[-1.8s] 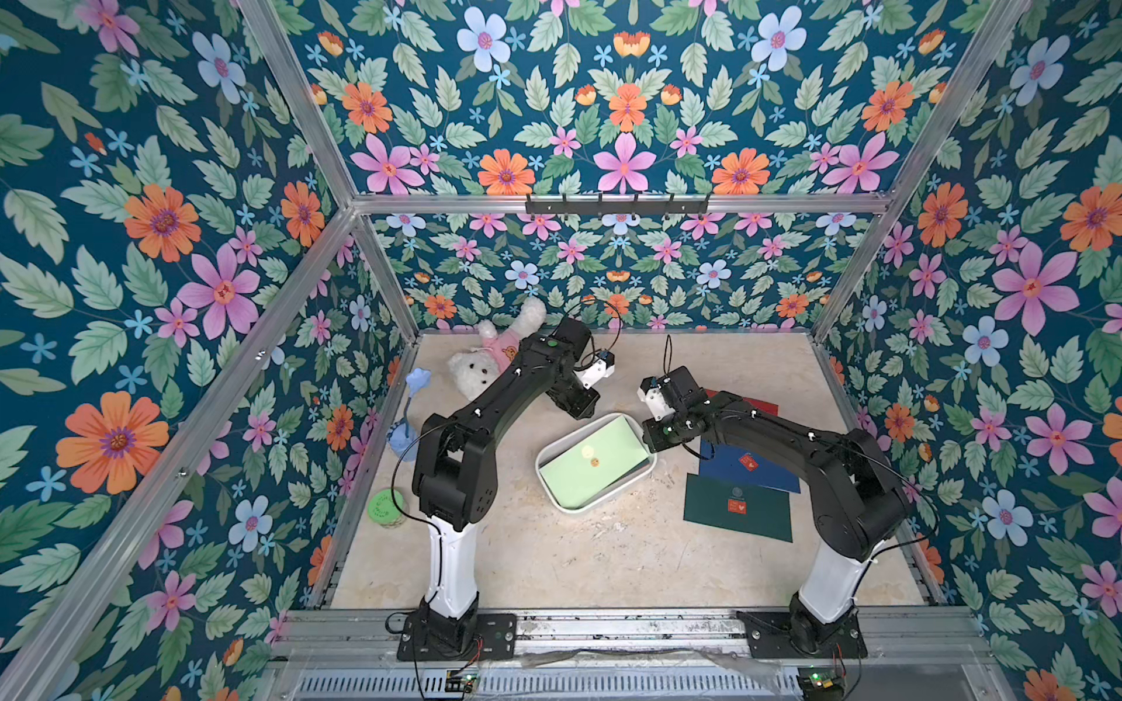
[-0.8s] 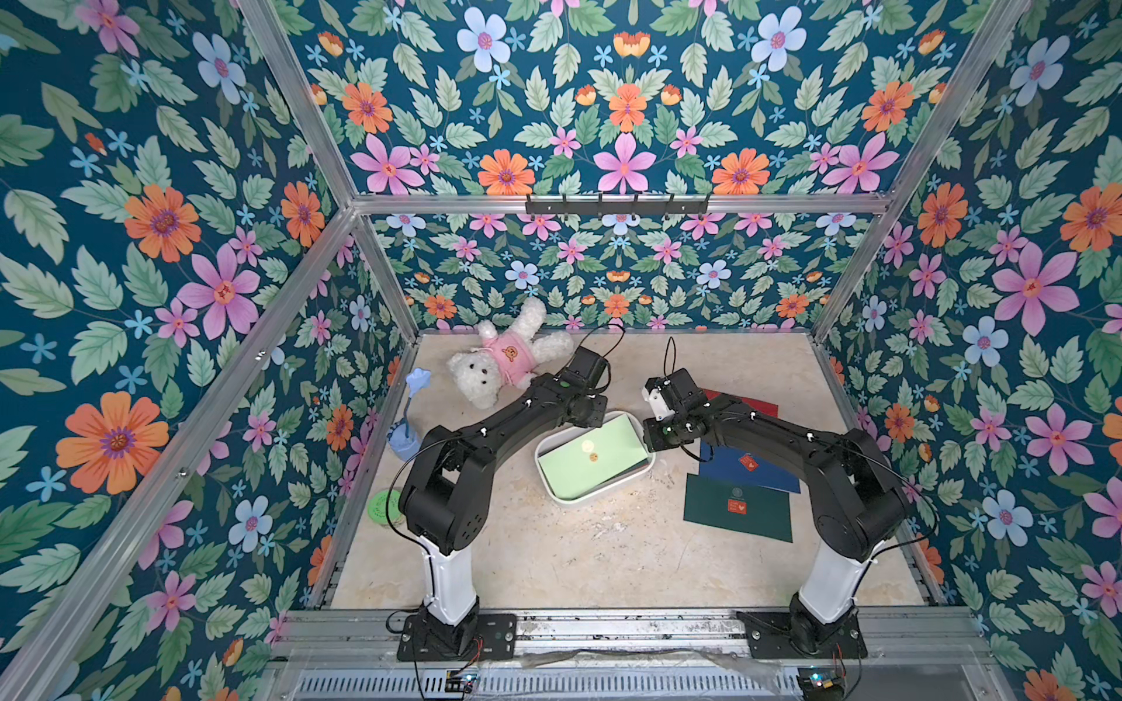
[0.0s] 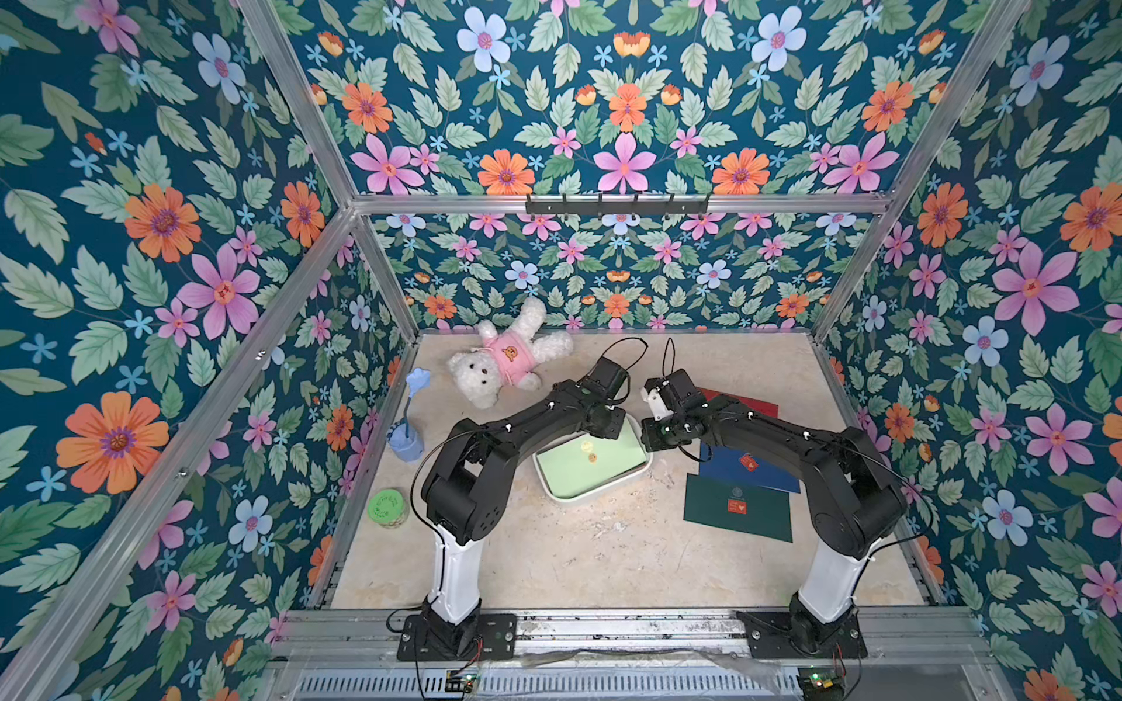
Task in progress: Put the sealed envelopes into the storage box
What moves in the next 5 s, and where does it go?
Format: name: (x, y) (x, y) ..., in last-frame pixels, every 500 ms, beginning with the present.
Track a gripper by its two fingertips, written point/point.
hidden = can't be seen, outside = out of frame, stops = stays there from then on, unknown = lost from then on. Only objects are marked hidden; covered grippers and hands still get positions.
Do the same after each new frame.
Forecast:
white storage box: (593, 456) (593, 447) (593, 438) stops
light green envelope: (591, 457) (591, 448) (591, 439) stops
dark green envelope: (738, 506) (738, 506) (738, 506) (732, 507) (700, 511) (669, 515) (643, 519) (641, 517) (639, 516) (631, 518) (596, 534)
robot's left gripper: (604, 421)/(613, 424) (595, 397)/(607, 399) (566, 391)/(580, 392) (575, 431)/(590, 433) (587, 487)/(603, 489) (561, 486)/(580, 483) (567, 499)/(586, 496) (578, 520)/(597, 516) (586, 523)/(604, 518) (592, 521)/(610, 517) (594, 509)/(613, 507)
robot's right gripper: (643, 439)/(645, 439) (644, 438)/(646, 438) (643, 426)/(648, 427) (672, 460)/(691, 463) (676, 496)/(697, 499) (598, 521)/(616, 518) (641, 498)/(669, 502) (672, 509)/(712, 517) (652, 505)/(691, 508) (643, 514)/(681, 514) (648, 521)/(679, 518)

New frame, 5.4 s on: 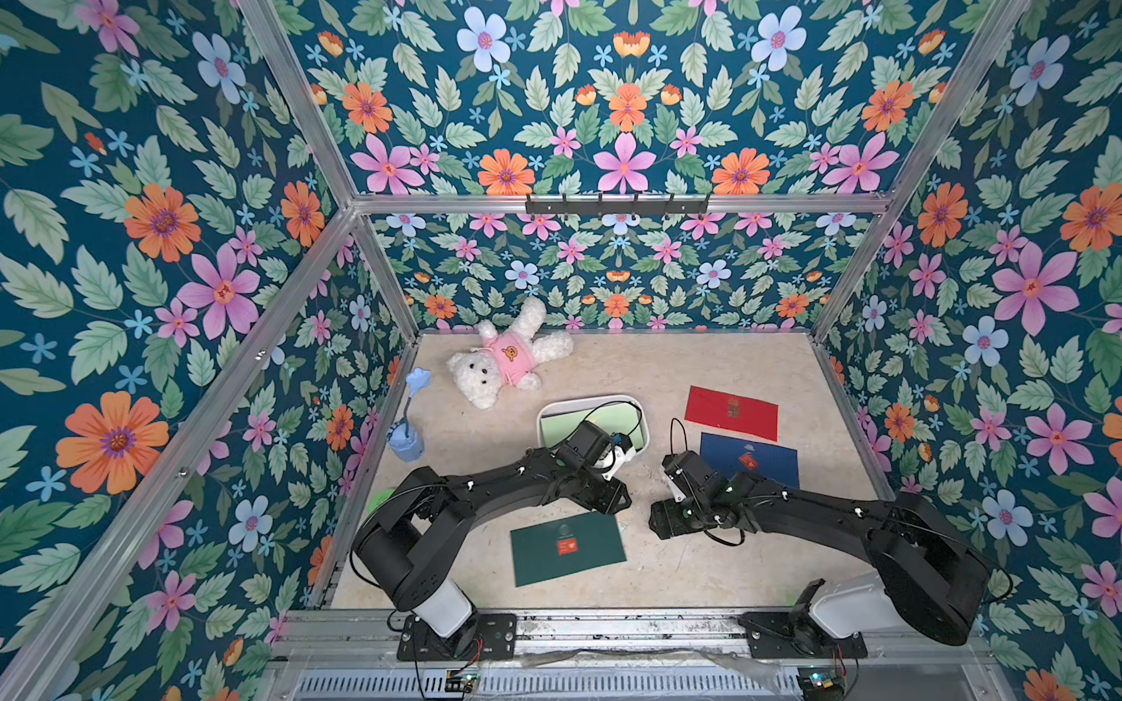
dark green envelope: (568, 547) (547, 553) (527, 560) (537, 556) (576, 544) (594, 538) (594, 538) (594, 534) stops
robot's left gripper: (620, 495)/(631, 502) (590, 481)/(607, 486) (542, 537)/(563, 533) (555, 551)/(576, 548) (617, 525)/(636, 522) (571, 521)/(592, 516) (541, 543)/(563, 538) (541, 549)/(562, 544) (560, 538)/(580, 533) (569, 504)/(588, 505) (593, 482)/(608, 491)
robot's right gripper: (651, 526)/(682, 519) (650, 512)/(688, 508) (656, 495)/(695, 495) (667, 492)/(705, 495) (672, 495)/(708, 498) (641, 508)/(676, 508) (621, 528)/(658, 528) (606, 531)/(643, 532) (592, 533)/(625, 533) (603, 533)/(632, 530) (603, 535)/(633, 530)

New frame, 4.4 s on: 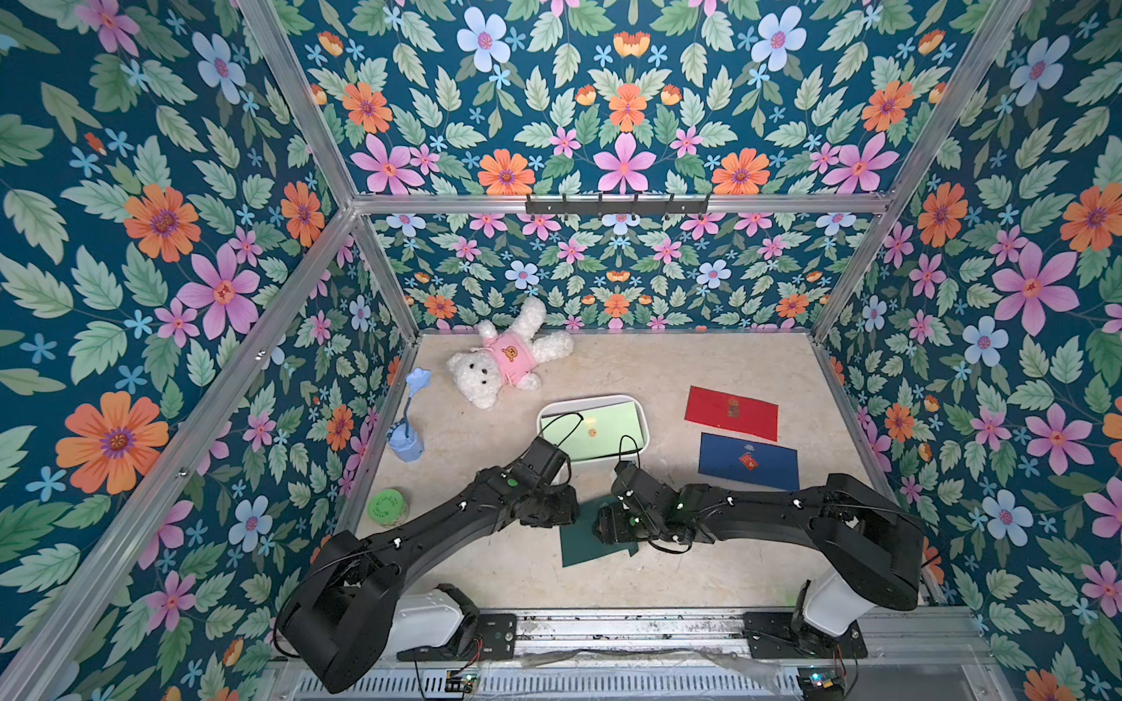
white storage box: (593, 431) (593, 431) (593, 431) (593, 431) (593, 431) (593, 431) (593, 431) (593, 431) (594, 440) (595, 450) (596, 461)
light green envelope: (591, 431) (591, 431) (591, 431) (591, 431) (591, 431) (591, 431) (591, 431) (591, 431) (592, 440) (593, 451) (594, 463)
dark green envelope: (598, 529) (600, 531) (603, 533) (610, 536) (615, 528) (618, 510) (592, 476) (574, 433) (577, 433) (584, 443) (591, 454)
robot's left gripper: (562, 513)/(581, 512) (588, 483)/(604, 491) (604, 489)/(617, 499) (610, 507)/(614, 510) (613, 503)/(614, 504) (613, 490)/(614, 491) (587, 460)/(588, 461) (564, 412)/(565, 412) (573, 397)/(573, 398) (588, 412)/(589, 413) (588, 432)/(589, 432)
robot's right gripper: (600, 533)/(629, 530) (603, 535)/(633, 530) (604, 536)/(633, 530) (605, 535)/(633, 529) (654, 520)/(691, 512) (680, 448)/(700, 450) (650, 421)/(663, 421) (645, 431)/(652, 431) (644, 433)/(646, 433) (651, 444)/(653, 443) (652, 446)/(654, 446)

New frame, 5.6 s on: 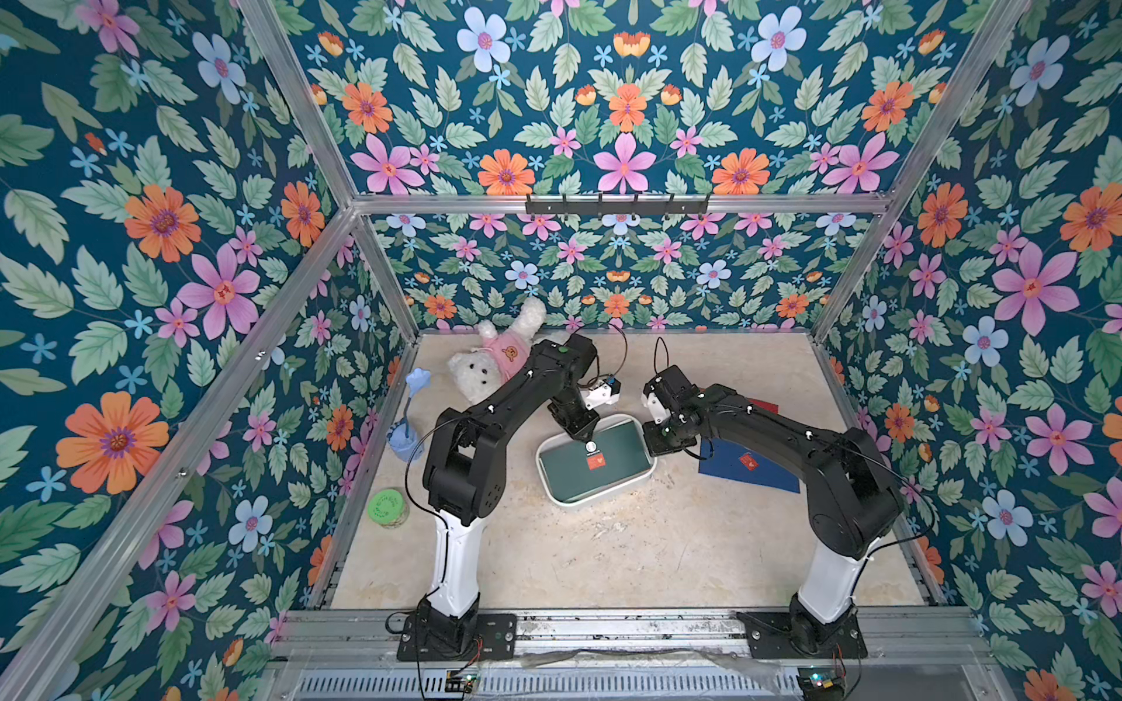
white storage box: (596, 461) (600, 436) (600, 420) stops
dark green envelope: (594, 461) (600, 438) (600, 422) stops
blue envelope: (749, 463) (749, 463) (749, 463) (749, 463) (727, 468) (674, 492) (644, 516) (646, 515) (649, 513) (642, 511) (638, 510)
robot's left gripper: (585, 433)/(591, 439) (562, 388)/(576, 397) (547, 404)/(565, 408) (566, 459)/(584, 461) (557, 473)/(576, 474) (555, 464)/(574, 464) (553, 491)/(572, 491) (577, 517)/(596, 516) (586, 521)/(603, 519) (592, 517)/(610, 516) (595, 515)/(612, 514)
robot's right gripper: (650, 447)/(652, 447) (657, 441)/(658, 441) (648, 415)/(665, 420) (700, 446)/(722, 453) (681, 464)/(702, 466) (620, 515)/(639, 512) (618, 501)/(648, 504) (679, 507)/(717, 516) (661, 505)/(701, 510) (647, 509)/(686, 511) (642, 520)/(677, 518)

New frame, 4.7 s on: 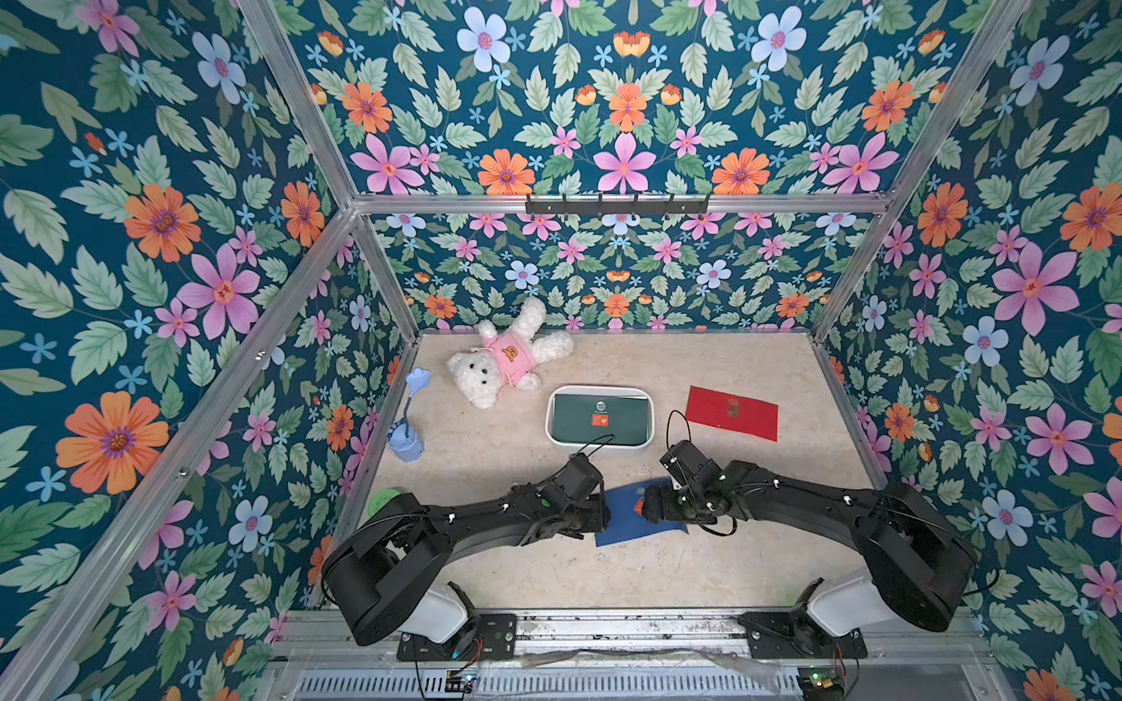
white storage box: (600, 417) (600, 417) (600, 417) (600, 417) (600, 417) (600, 417) (600, 418) (600, 419) (608, 428) (621, 470) (619, 470)
dark green envelope: (600, 419) (600, 419) (600, 419) (600, 419) (600, 419) (600, 419) (600, 420) (600, 421) (608, 429) (619, 471) (619, 471)
blue envelope: (640, 510) (636, 510) (633, 512) (629, 507) (639, 519) (639, 519) (626, 516) (610, 512) (591, 445) (603, 450) (614, 457)
robot's left gripper: (593, 517)/(610, 516) (596, 499)/(613, 500) (619, 472)/(633, 483) (634, 475)/(645, 486) (639, 492)/(640, 494) (633, 491)/(633, 492) (625, 486)/(625, 487) (608, 487)/(609, 488) (587, 427)/(588, 427) (608, 429)/(608, 429) (618, 436)/(618, 437)
robot's right gripper: (643, 513)/(683, 514) (645, 521)/(678, 519) (646, 523)/(679, 519) (642, 518)/(673, 513) (640, 516)/(671, 510) (661, 504)/(702, 497) (675, 430)/(695, 432) (648, 416)/(661, 418) (658, 429)/(662, 429) (672, 457)/(676, 457) (669, 456)/(679, 455)

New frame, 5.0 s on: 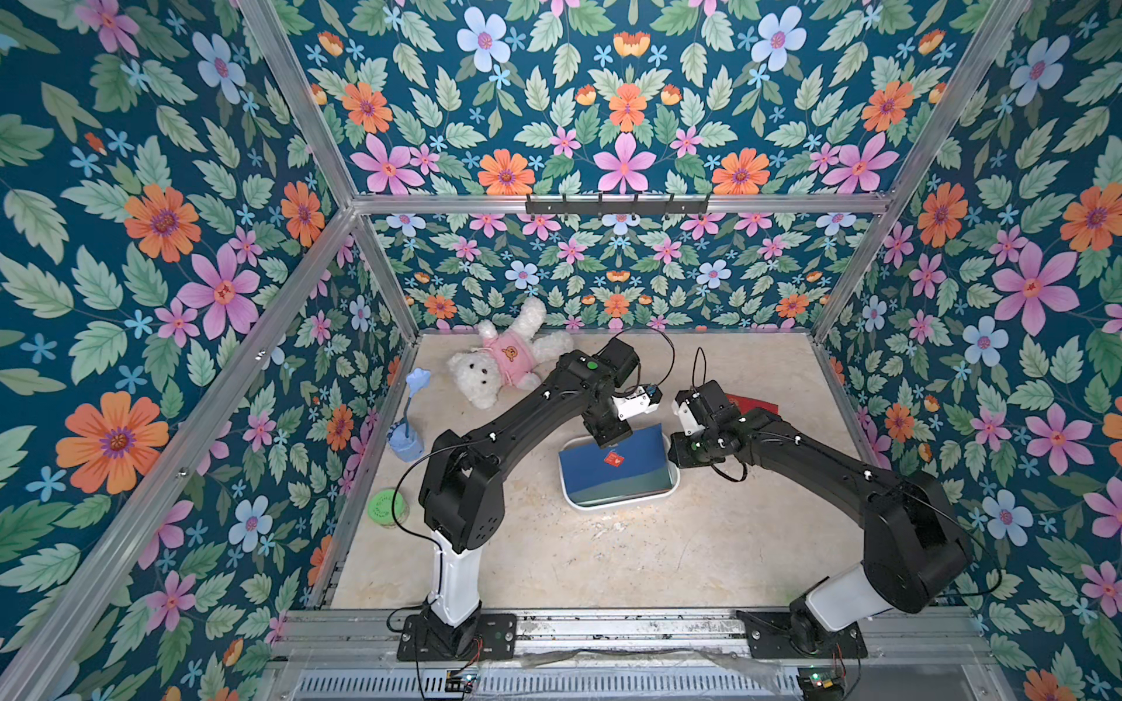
white storage box: (619, 470) (617, 471) (617, 471) (617, 471) (604, 460) (586, 443) stops
blue envelope: (614, 457) (615, 471) (615, 471) (615, 471) (604, 461) (586, 445) stops
red envelope: (731, 414) (731, 414) (731, 414) (731, 414) (731, 414) (731, 414) (731, 414) (731, 414) (731, 414) (707, 445) (678, 505)
robot's left gripper: (618, 436)/(618, 437) (618, 445)/(619, 448) (604, 416)/(611, 427) (570, 430)/(584, 438) (564, 428)/(580, 435) (558, 422)/(574, 428) (555, 420)/(572, 426) (560, 433)/(576, 438) (583, 458)/(598, 463) (586, 466)/(600, 469) (606, 485)/(620, 487)
robot's right gripper: (669, 456)/(679, 455) (685, 440)/(704, 442) (682, 451)/(702, 454) (665, 456)/(684, 459) (661, 452)/(667, 453) (632, 432)/(637, 434) (660, 413)/(683, 421) (708, 394)/(736, 404) (704, 416)/(731, 420) (681, 456)/(706, 457) (662, 508)/(689, 511)

